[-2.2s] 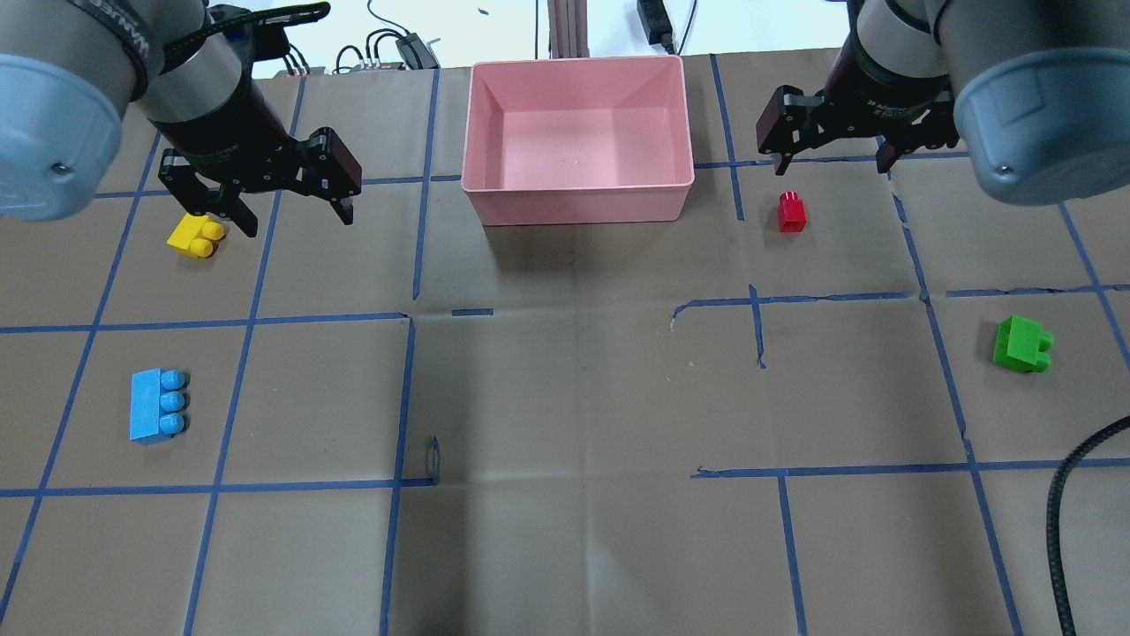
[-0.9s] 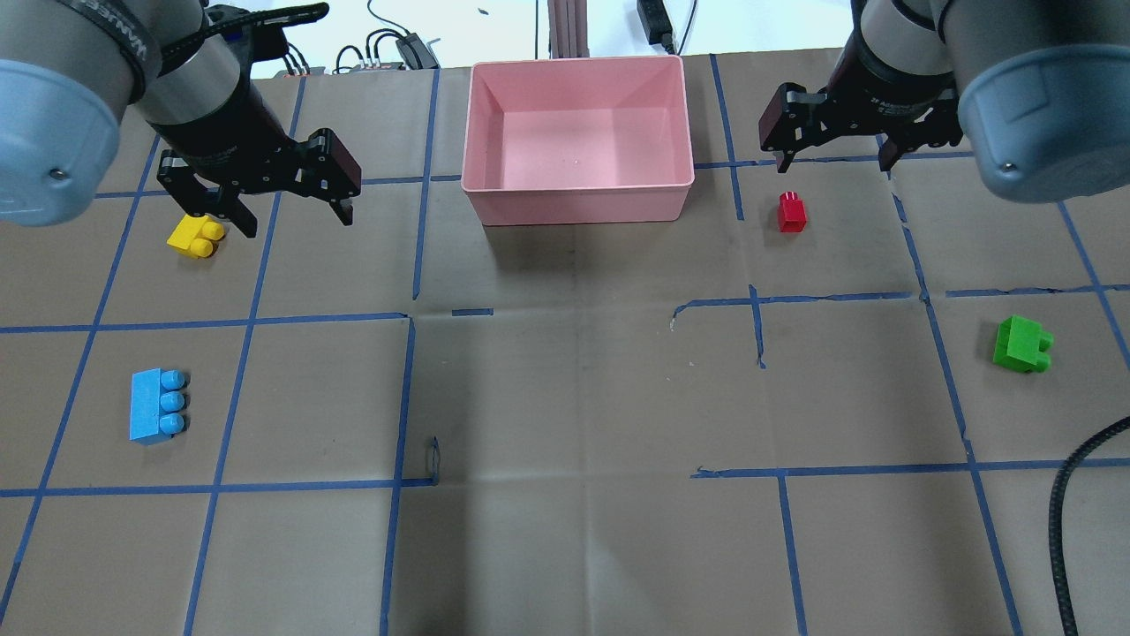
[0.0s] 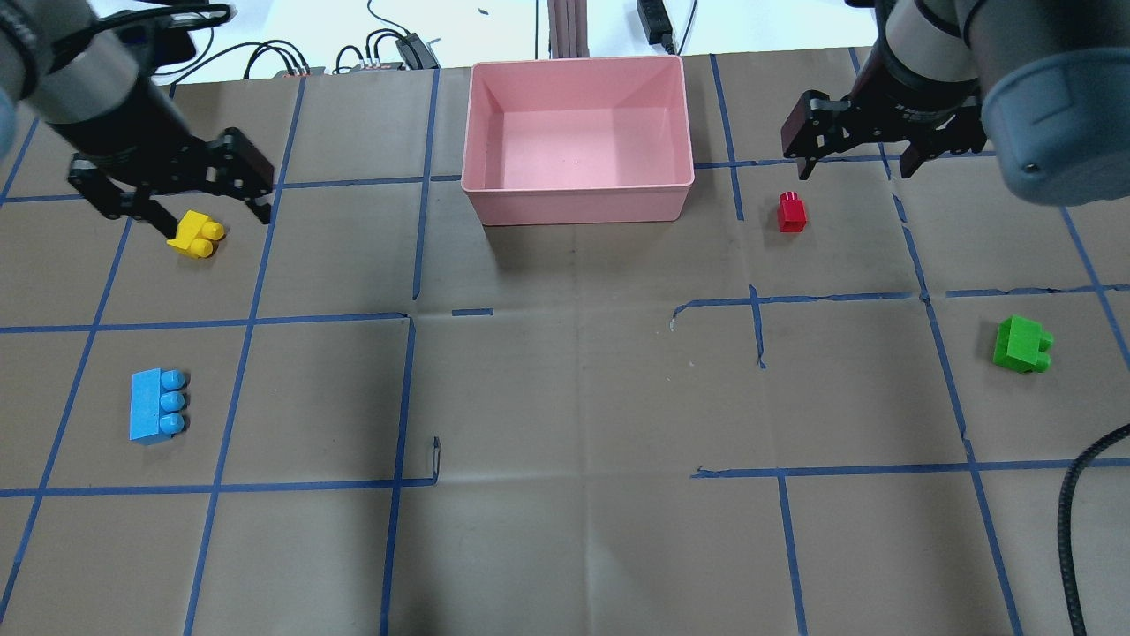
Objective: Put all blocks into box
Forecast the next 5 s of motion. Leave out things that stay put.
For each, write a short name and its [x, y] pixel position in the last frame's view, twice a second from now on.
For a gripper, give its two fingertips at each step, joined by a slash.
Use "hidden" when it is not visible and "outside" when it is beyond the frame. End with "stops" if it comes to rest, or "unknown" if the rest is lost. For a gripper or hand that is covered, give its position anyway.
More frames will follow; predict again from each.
blue block: [157, 405] [157, 405] [157, 405] [157, 405] [157, 405] [157, 405] [157, 405] [157, 405] [158, 405] [160, 408] [134, 373]
green block: [1022, 345] [1022, 345] [1022, 345] [1022, 345] [1022, 345] [1022, 345] [1022, 345] [1022, 345] [1023, 345] [1028, 341] [1018, 279]
robot's left gripper: [183, 232]/[268, 218] [27, 288]/[108, 268] outside/[59, 312] [31, 374]/[105, 351] [77, 393]/[145, 371] [106, 398]/[170, 378] [125, 398]/[185, 379] [131, 397]/[188, 380] [145, 398]/[190, 384] [155, 402]/[195, 389] [141, 382]/[181, 369]
robot's right gripper: [807, 171]/[900, 169] [970, 174]/[1061, 157] [1046, 235]/outside [1021, 296]/[1101, 298] [1017, 326]/[1091, 336] [1011, 332]/[1083, 342] [992, 326]/[1061, 337] [986, 332]/[1052, 343] [991, 343]/[1059, 353] [1002, 350]/[1060, 358] [1019, 324]/[1066, 331]

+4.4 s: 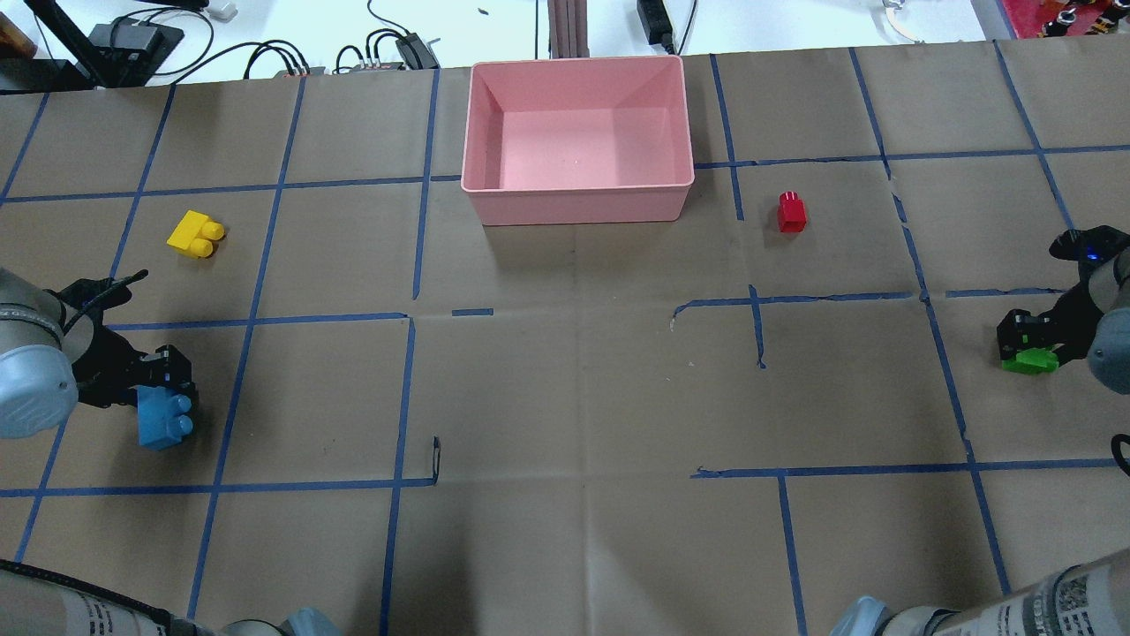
blue block: [162, 412] [137, 377] [111, 343] [116, 264] [123, 183] [194, 123] [297, 85] [434, 78] [508, 136] [551, 168] [554, 169]
green block: [1029, 348] [1019, 286] [1009, 224] [821, 154] [624, 83] [584, 151] [600, 155] stops
robot's left gripper: [156, 402]/[195, 389] [145, 386]/[185, 374] [91, 310]/[134, 299] [57, 221]/[103, 214] [125, 159]/[170, 159] [183, 116]/[226, 116] [287, 69]/[330, 67] [444, 77]/[485, 72] [507, 121]/[549, 116] [496, 108]/[555, 100] [366, 66]/[429, 54]
robot's right gripper: [1000, 350]/[1062, 358] [1018, 333]/[1065, 339] [965, 194]/[1007, 198] [740, 77]/[778, 76] [581, 80]/[617, 81] [561, 73]/[616, 74] [648, 63]/[707, 67] [753, 124]/[814, 125] [773, 194]/[832, 192] [768, 218]/[825, 218] [781, 228]/[807, 228]

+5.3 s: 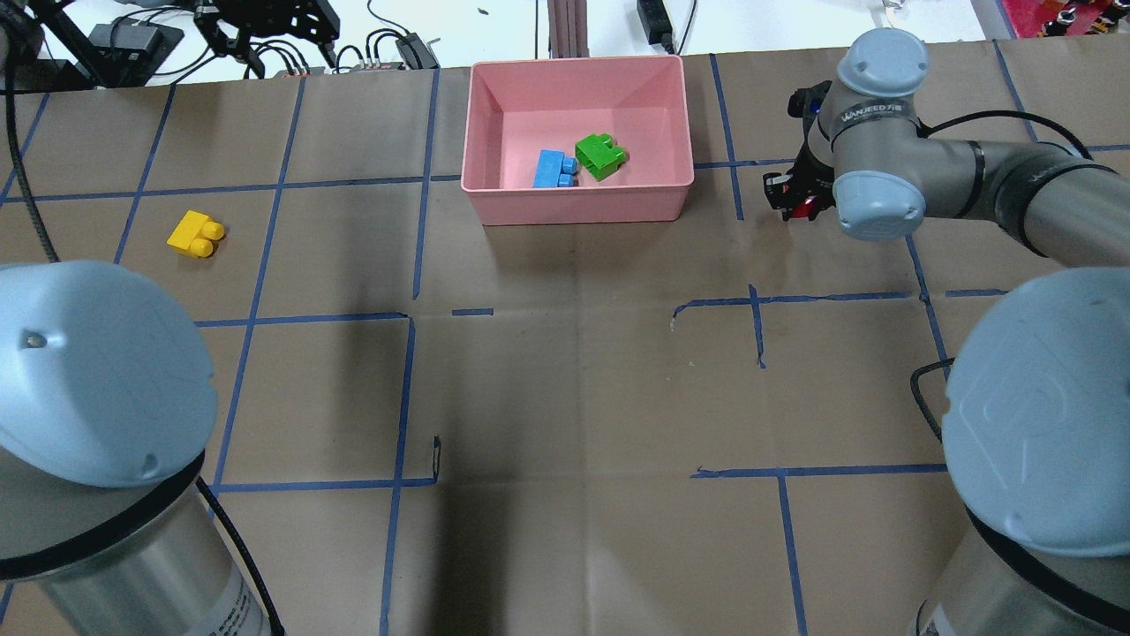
yellow block: [196, 235] [196, 235] [196, 235] [196, 235] [196, 235] [196, 235] [196, 235] [194, 234] [179, 223] [155, 176] [206, 107]
red block: [798, 203] [716, 149] [634, 95] [570, 64] [554, 98] [539, 132] stops
robot's left gripper: [266, 74]/[331, 64] [148, 138]/[208, 139] [117, 188]/[165, 205] [148, 217]/[193, 237] [166, 223]/[210, 242] [181, 221]/[222, 239] [185, 223]/[221, 240] [182, 225]/[210, 238] [169, 212]/[199, 226] [137, 150]/[171, 161] [247, 82]/[287, 78]
robot's right gripper: [787, 214]/[809, 214] [781, 112]/[805, 111] [591, 61]/[613, 61] [531, 73]/[567, 75] [527, 72]/[585, 76] [608, 73]/[675, 73] [697, 128]/[783, 117] [752, 269]/[844, 252] [779, 274]/[873, 261] [795, 248]/[891, 237] [793, 245]/[888, 234]

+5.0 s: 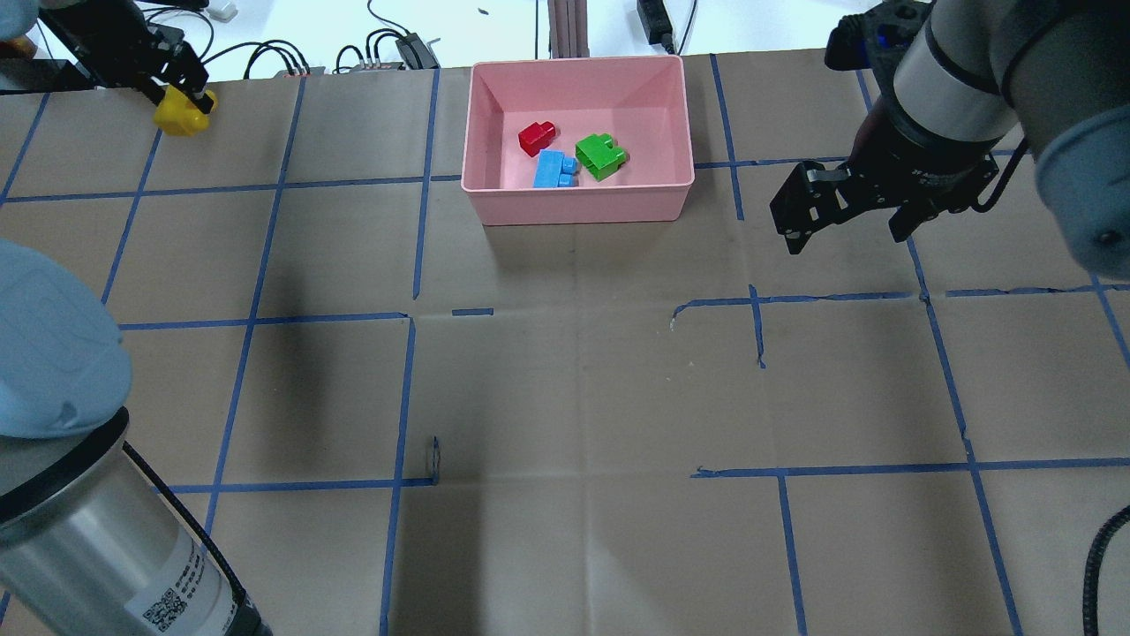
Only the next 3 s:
yellow block: [184, 110] [442, 84] [542, 120] [526, 153] [507, 166] stops
robot's left gripper: [230, 85]/[269, 83] [427, 82]/[468, 73] [525, 120]/[564, 112] [506, 103]/[566, 91] [388, 88]/[457, 82] [298, 166]/[375, 165] [277, 197]/[358, 198]

